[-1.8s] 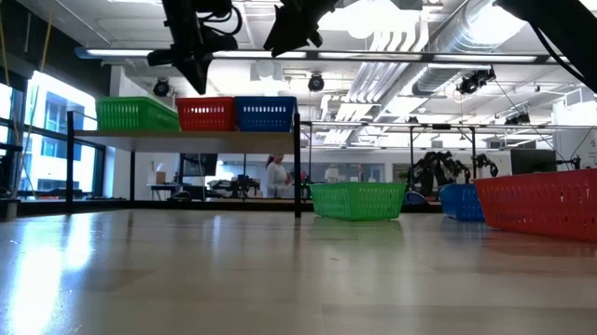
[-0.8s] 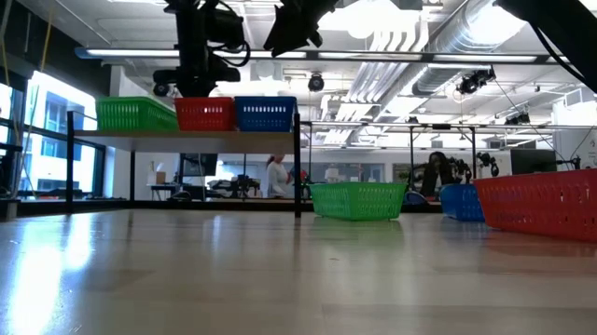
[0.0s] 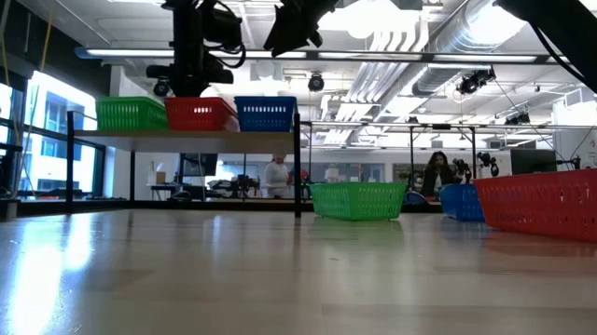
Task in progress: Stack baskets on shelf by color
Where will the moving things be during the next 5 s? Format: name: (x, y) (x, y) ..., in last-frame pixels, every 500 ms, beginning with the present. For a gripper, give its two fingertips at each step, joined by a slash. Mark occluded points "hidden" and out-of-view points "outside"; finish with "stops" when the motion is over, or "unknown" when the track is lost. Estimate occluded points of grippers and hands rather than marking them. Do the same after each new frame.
left gripper: (188, 111)/(191, 111) (192, 105)/(196, 105) (198, 76)/(202, 76) outside outside outside (179, 12)/(184, 11) (180, 14)/(185, 13) (180, 14)/(185, 13) (180, 15)/(185, 14) (184, 24)/(191, 16)
right gripper: (264, 48)/(272, 57) (266, 47)/(272, 57) (284, 48)/(292, 58) (315, 66)/(324, 72) (346, 83)/(357, 87) (369, 103)/(381, 105) (361, 133)/(375, 137) (364, 156)/(380, 159) (375, 168)/(393, 169) (375, 178)/(393, 180) (378, 195)/(389, 198)

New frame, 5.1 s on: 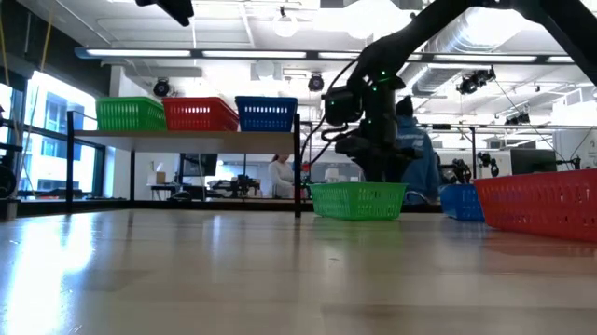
green plastic basket: (357, 200) (375, 194) (378, 148) (360, 100) (300, 58) (256, 104) (236, 180) (230, 192) (227, 199) stops
left gripper: (186, 26)/(192, 17) (186, 26)/(193, 16) (189, 25)/(197, 14) (189, 24)/(198, 14) (188, 24)/(197, 14) (185, 17)/(194, 4) (185, 17)/(194, 4) (185, 17)/(194, 4) (185, 17)/(194, 4) (189, 20)/(199, 7) (205, 44)/(220, 34)
right gripper: (379, 199)/(388, 202) (394, 181)/(398, 183) (398, 133)/(402, 135) (382, 84)/(386, 86) (328, 50)/(332, 53) (292, 94)/(297, 97) (283, 160)/(288, 164) (275, 169)/(290, 178) (271, 163)/(291, 174) (315, 87)/(334, 99) (353, 46)/(365, 56)

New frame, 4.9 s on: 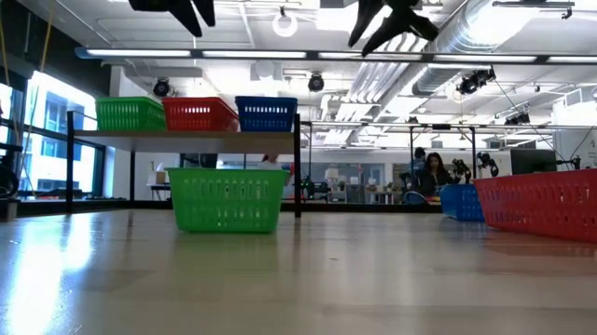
green plastic basket: (227, 199) (227, 199) (227, 199) (227, 199) (228, 198) (230, 194) (233, 190) (222, 95) (182, 40) (168, 26) (153, 47)
left gripper: (199, 36)/(212, 26) (231, 73)/(251, 64) (255, 115)/(278, 109) (270, 152)/(293, 147) (275, 177)/(295, 176) (273, 181)/(285, 182) (271, 186)/(276, 188) (256, 77)/(260, 79) (209, 19)/(214, 20) (187, 17)/(190, 18) (172, 42)/(176, 43)
right gripper: (350, 47)/(362, 57) (368, 43)/(377, 52) (372, 46)/(382, 55) (375, 48)/(384, 57) stops

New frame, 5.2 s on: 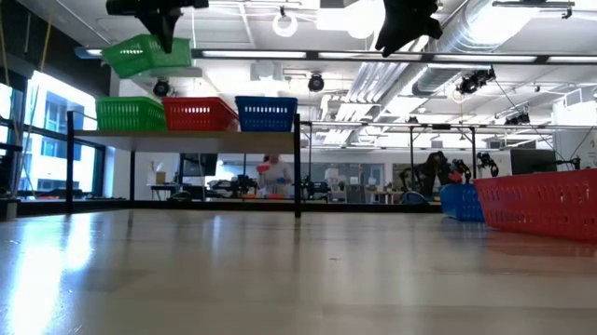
green plastic basket: (147, 56) (154, 79) (165, 71) (162, 74) (174, 82) (170, 68) (163, 63) (166, 81) (159, 87) (153, 95) (149, 102)
left gripper: (166, 52)/(170, 53) (173, 78)/(177, 79) (185, 64)/(188, 65) (181, 72)/(185, 73) (195, 81)/(199, 82) (193, 61)/(197, 62) (185, 58)/(188, 59) (186, 79)/(189, 80) (178, 86)/(182, 87) (173, 96)/(176, 97) (173, 92)/(180, 93)

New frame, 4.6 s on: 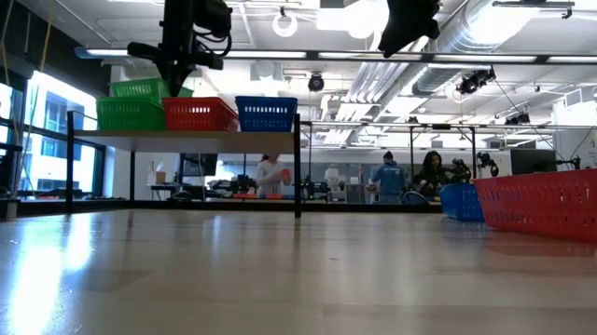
green plastic basket: (152, 97) (148, 104) (145, 109) (145, 109) (145, 109) (145, 109) (145, 109) (147, 108) (149, 107) stops
green plastic basket: (136, 114) (138, 114) (139, 114) (139, 114) (139, 114) (139, 114) (139, 114) (141, 114) (145, 114) (149, 114) (151, 114)
left gripper: (172, 99)/(175, 100) (174, 91)/(181, 91) (179, 80)/(189, 79) (190, 62)/(198, 62) (180, 64)/(187, 64) (179, 68)/(185, 69) (175, 75)/(180, 77) (176, 81)/(181, 82) (178, 88)/(182, 88) (179, 94)/(183, 94) (181, 96)/(184, 95)
right gripper: (379, 50)/(386, 59) (379, 50)/(386, 59) (379, 50)/(386, 59) (378, 50)/(385, 58) (367, 40)/(374, 49) (350, 22)/(356, 34) stops

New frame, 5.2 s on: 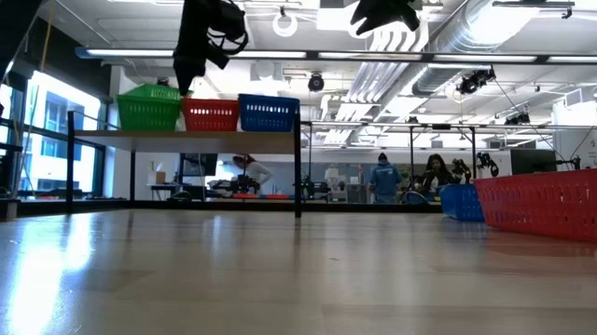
left gripper: (181, 95)/(185, 94) (180, 87)/(184, 87) (181, 85)/(185, 85) (182, 82)/(185, 83) (184, 82)/(187, 83) (185, 85)/(188, 85) (187, 87)/(190, 87) (185, 89)/(188, 89) (188, 81)/(192, 81) (189, 77)/(196, 76) (175, 96)/(182, 95)
right gripper: (351, 24)/(356, 34) (355, 29)/(361, 40) (357, 31)/(363, 42) (359, 33)/(365, 43) (361, 35)/(367, 45) (363, 37)/(369, 47) stops

